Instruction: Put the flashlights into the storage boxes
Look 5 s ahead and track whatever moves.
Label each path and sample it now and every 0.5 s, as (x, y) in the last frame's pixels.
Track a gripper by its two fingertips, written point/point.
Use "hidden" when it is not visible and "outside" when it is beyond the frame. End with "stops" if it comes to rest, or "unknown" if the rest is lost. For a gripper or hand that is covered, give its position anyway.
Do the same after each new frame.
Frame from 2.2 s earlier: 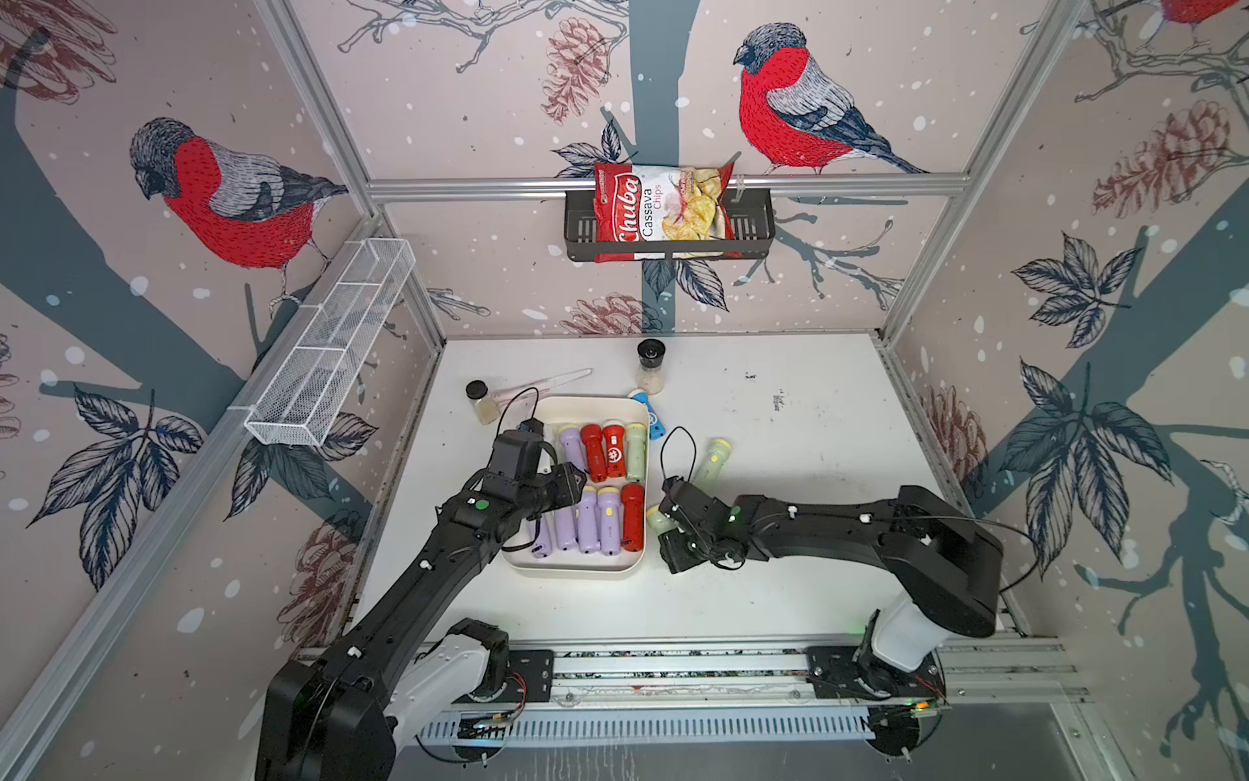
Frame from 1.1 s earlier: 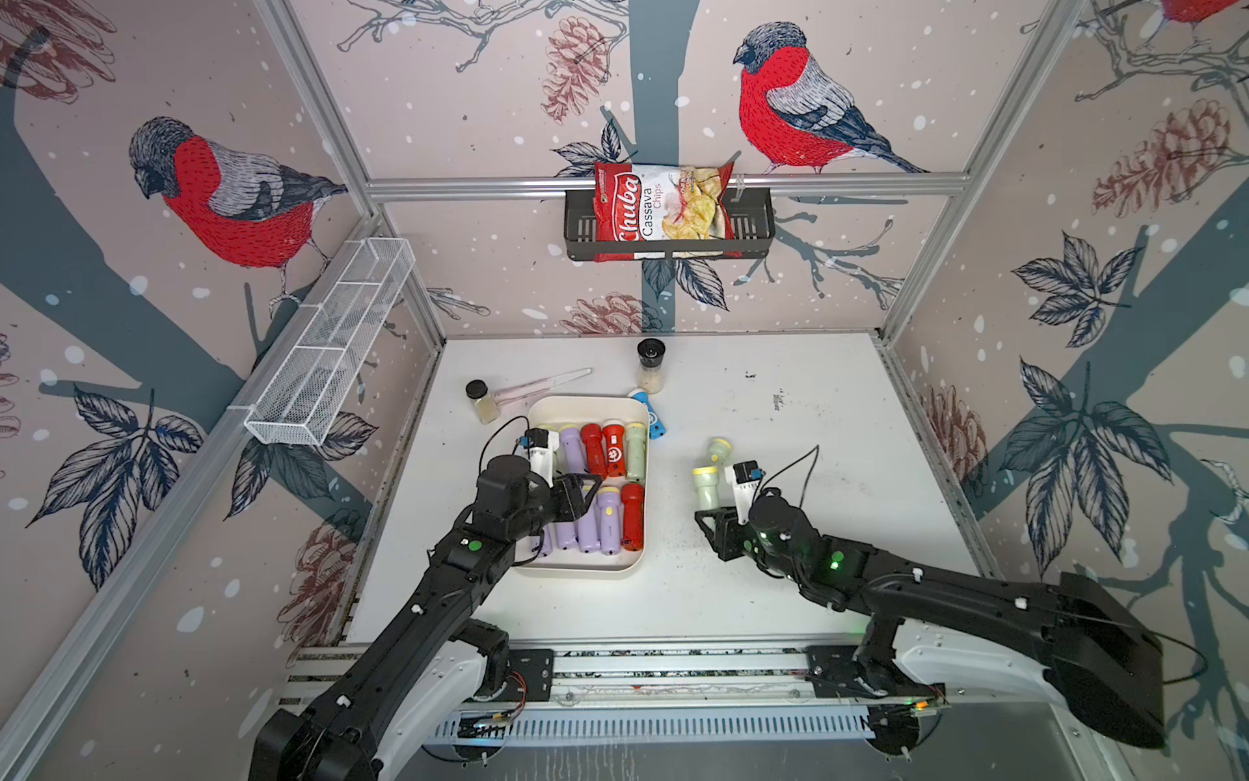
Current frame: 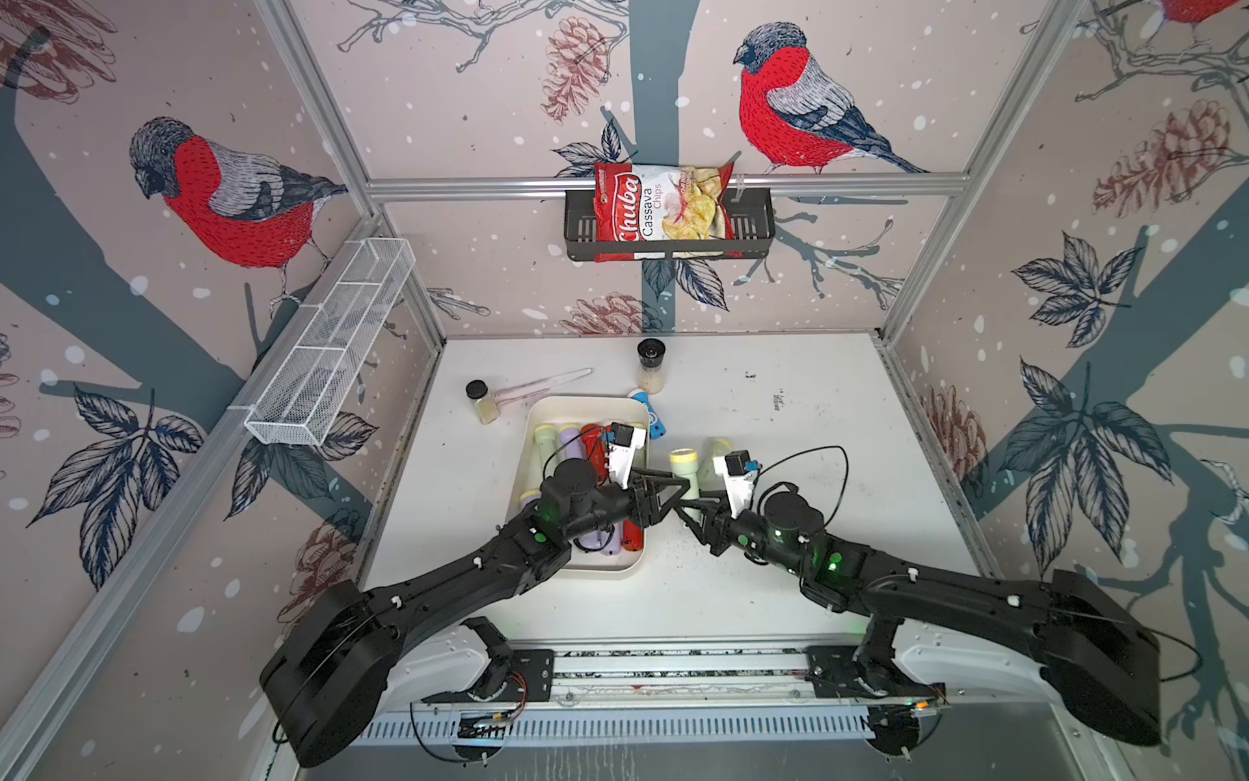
pale green flashlight: (685, 480) (676, 480) (647, 477) (619, 475) (602, 489) (608, 506) (612, 517) stops
robot's left gripper: (673, 476)/(689, 484) (686, 477)/(697, 482) (672, 471)/(685, 475) (615, 466)/(630, 466) (595, 483)/(611, 482) (607, 499)/(622, 497) (612, 506)/(627, 504) (614, 512)/(629, 509) (612, 511)/(629, 508) (606, 501)/(626, 498) (592, 483)/(614, 480)
robot's right gripper: (674, 504)/(687, 496) (672, 504)/(684, 496) (661, 511)/(692, 488) (667, 508)/(699, 486) (668, 509)/(701, 487) (669, 510)/(702, 488) (669, 510)/(703, 489) (669, 510)/(703, 489) (669, 511)/(703, 489) (671, 508)/(706, 487) (685, 483)/(727, 477)

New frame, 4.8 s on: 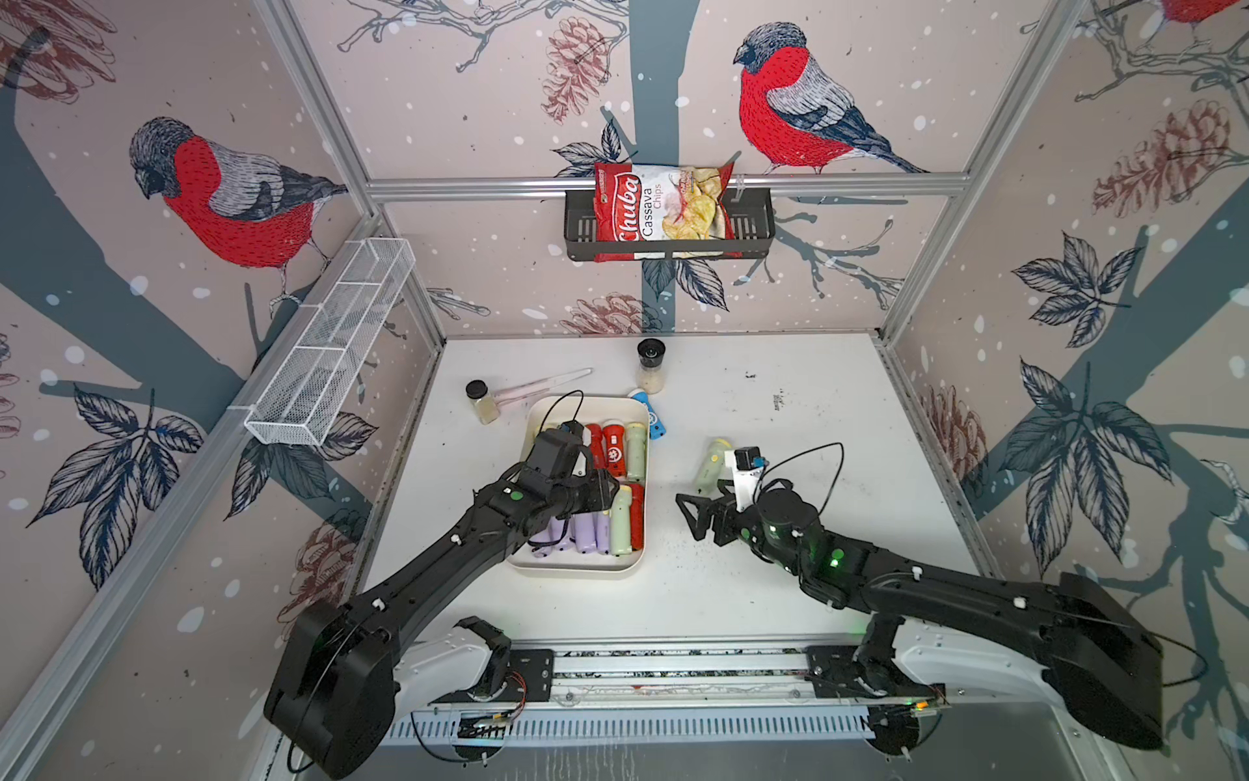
pale green flashlight: (712, 465) (712, 465) (712, 465) hidden hidden (740, 451) (740, 451) (724, 475) (701, 506) (689, 518) (685, 521)
robot's left gripper: (597, 488)/(618, 486) (585, 477)/(608, 474) (584, 476)/(607, 474) (578, 477)/(601, 475) (577, 476)/(600, 474) (604, 476)/(624, 479) (638, 478)/(656, 493) (663, 489)/(677, 514) (681, 493)/(692, 525) (690, 505)/(697, 529) (680, 498)/(689, 525)
robot's right gripper: (678, 497)/(717, 483) (702, 458)/(748, 461) (704, 450)/(746, 456) (695, 472)/(728, 474) (708, 476)/(727, 477) (725, 471)/(741, 470) (734, 468)/(747, 458) (723, 496)/(732, 477) (705, 531)/(708, 506) (696, 545)/(695, 520) (697, 560)/(699, 496)

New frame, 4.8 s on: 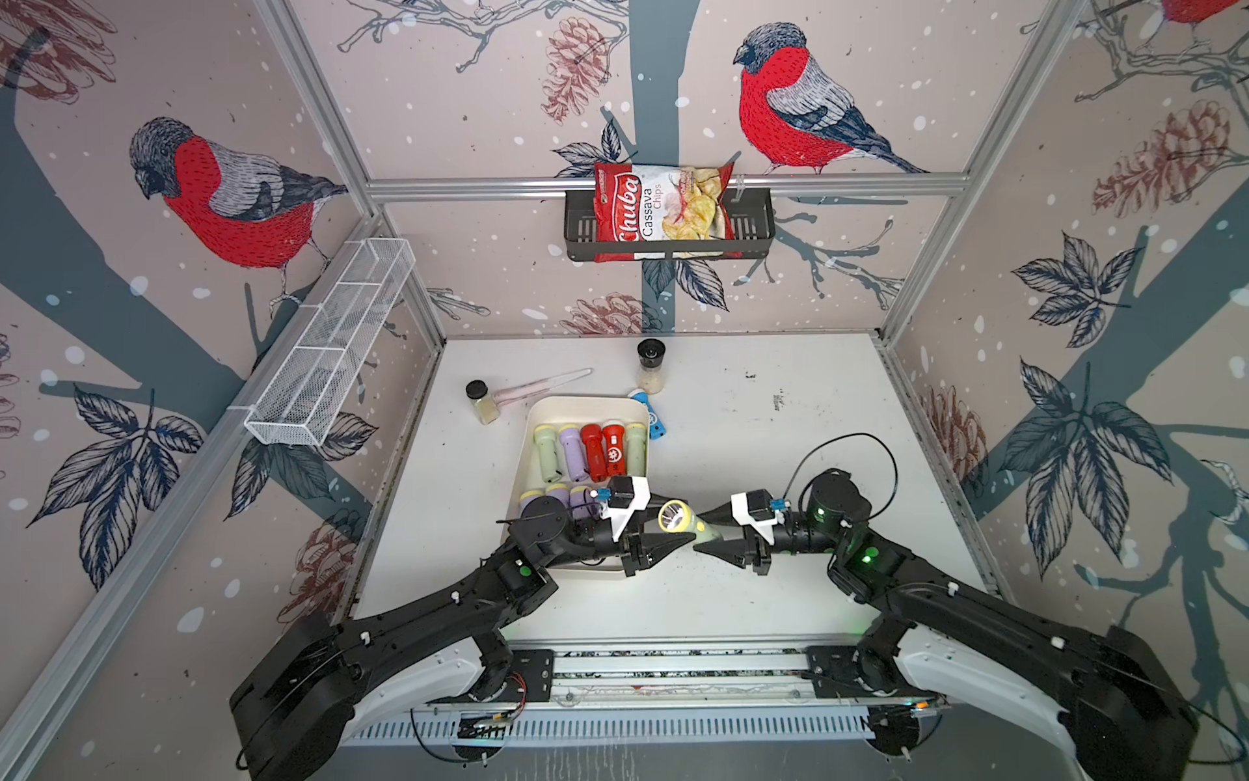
pale green flashlight: (685, 521) hidden hidden hidden (589, 532) stops
blue flashlight: (648, 414) (648, 414) (648, 414) (648, 414) (648, 414) (648, 414) (648, 414) (648, 414) (647, 413) (650, 413) (679, 417)
robot's left gripper: (688, 506)/(694, 533) (653, 471)/(670, 488) (592, 485)/(615, 487) (580, 497)/(603, 498) (576, 498)/(602, 499) (554, 474)/(606, 474) (538, 469)/(589, 467) (544, 472)/(590, 467) (549, 471)/(595, 466) (547, 464)/(595, 460) (581, 468)/(621, 469)
robot's right gripper: (695, 546)/(694, 519) (701, 546)/(714, 488) (702, 536)/(720, 483) (700, 537)/(719, 486) (700, 533)/(721, 483) (695, 495)/(727, 461) (677, 451)/(710, 442) (647, 454)/(670, 449) (646, 443)/(673, 436) (641, 425)/(654, 421) (665, 440)/(681, 434)

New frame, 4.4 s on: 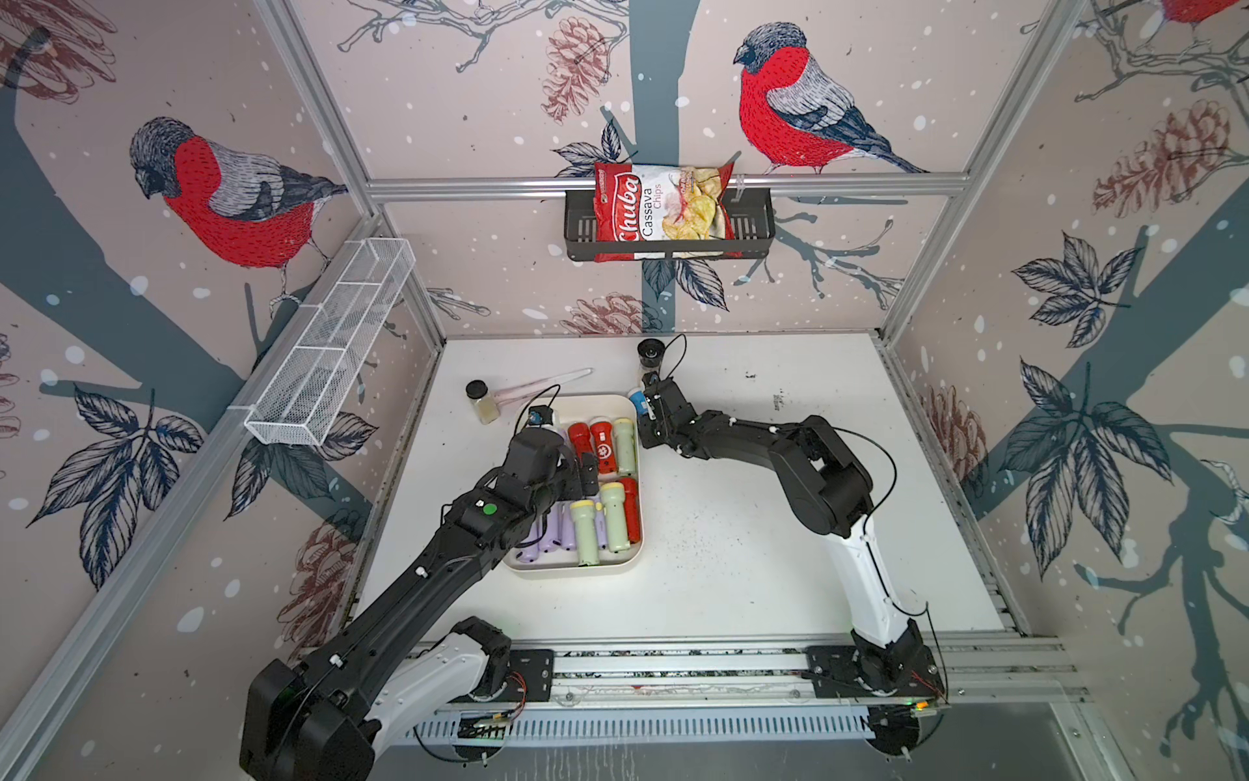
pale green flashlight: (615, 515) (615, 516) (615, 517) (615, 517) (638, 517) (662, 517) stops
pale green flashlight: (584, 533) (584, 533) (585, 533) (586, 533) (607, 527) (628, 521) stops
blue flashlight: (646, 412) (675, 417) (705, 421) (734, 426) (742, 432) (749, 437) (728, 451) (721, 459) (706, 462) (654, 458) (614, 497)
cream storage box: (574, 484) (574, 484) (575, 484) (576, 484) (605, 479) (634, 474) stops
robot's left gripper: (547, 464)/(594, 460) (574, 467)/(615, 467) (612, 462)/(651, 465) (645, 460)/(682, 465) (704, 462)/(740, 470) (694, 448)/(723, 461) (712, 439)/(729, 464) (722, 440)/(732, 461) (716, 440)/(726, 460) (641, 442)/(662, 448) (605, 472)/(627, 480)
robot's right gripper: (640, 426)/(653, 421) (658, 439)/(674, 433) (702, 448)/(718, 444) (727, 442)/(743, 441) (756, 441)/(773, 442) (741, 453)/(755, 448) (727, 474)/(733, 459) (723, 489)/(726, 472) (721, 501)/(734, 456) (731, 483)/(758, 452) (725, 488)/(751, 458)

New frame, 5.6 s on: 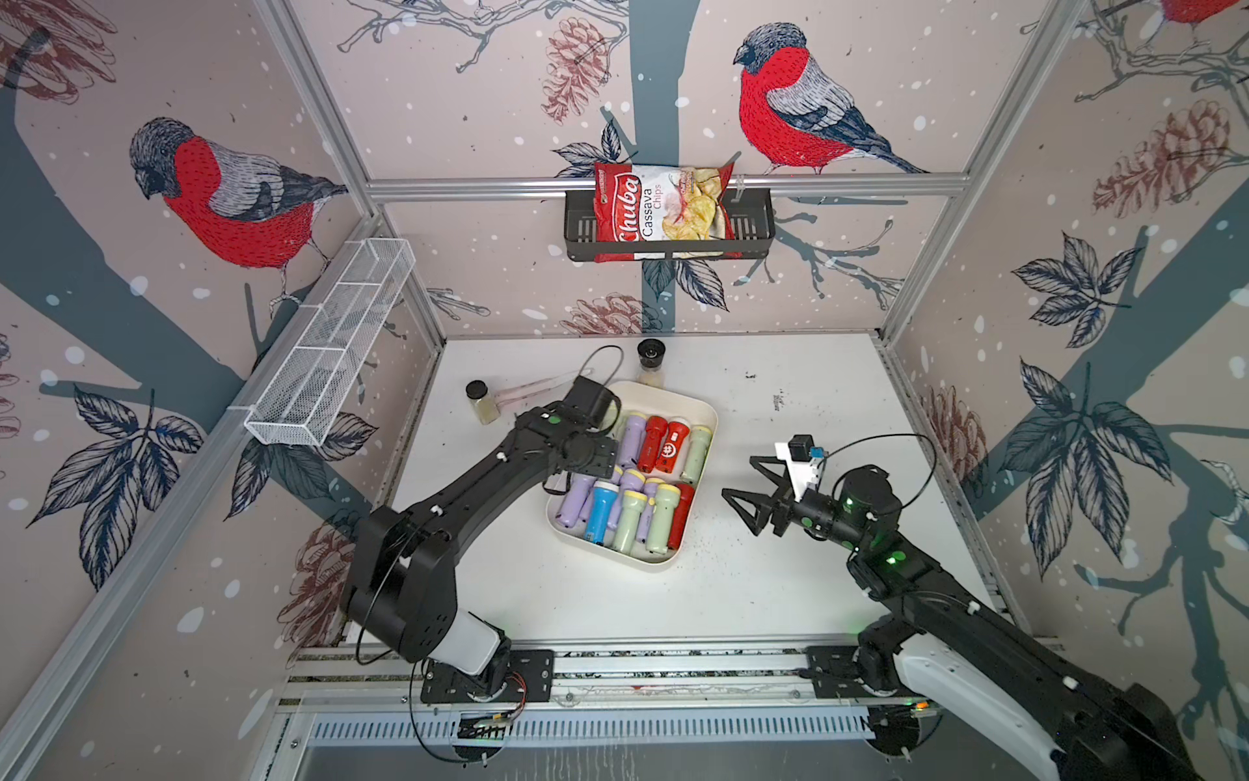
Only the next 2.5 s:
pale green flashlight: (662, 517) (662, 517) (692, 513) (706, 512) stops
pale green flashlight: (628, 521) (628, 521) (660, 523) (675, 523) stops
blue flashlight: (601, 512) (601, 512) (630, 517) (644, 519) stops
cream storage box: (634, 474) (634, 474) (656, 474) stops
robot's left gripper: (570, 454)/(607, 461) (562, 478)/(594, 472) (588, 492)/(619, 488) (481, 474)/(530, 459) (459, 469)/(506, 454) (468, 447)/(515, 437)
robot's right gripper: (723, 491)/(749, 461) (723, 485)/(751, 458) (752, 452)/(789, 443) (817, 427)/(863, 439) (821, 437)/(870, 447) (826, 430)/(875, 438)

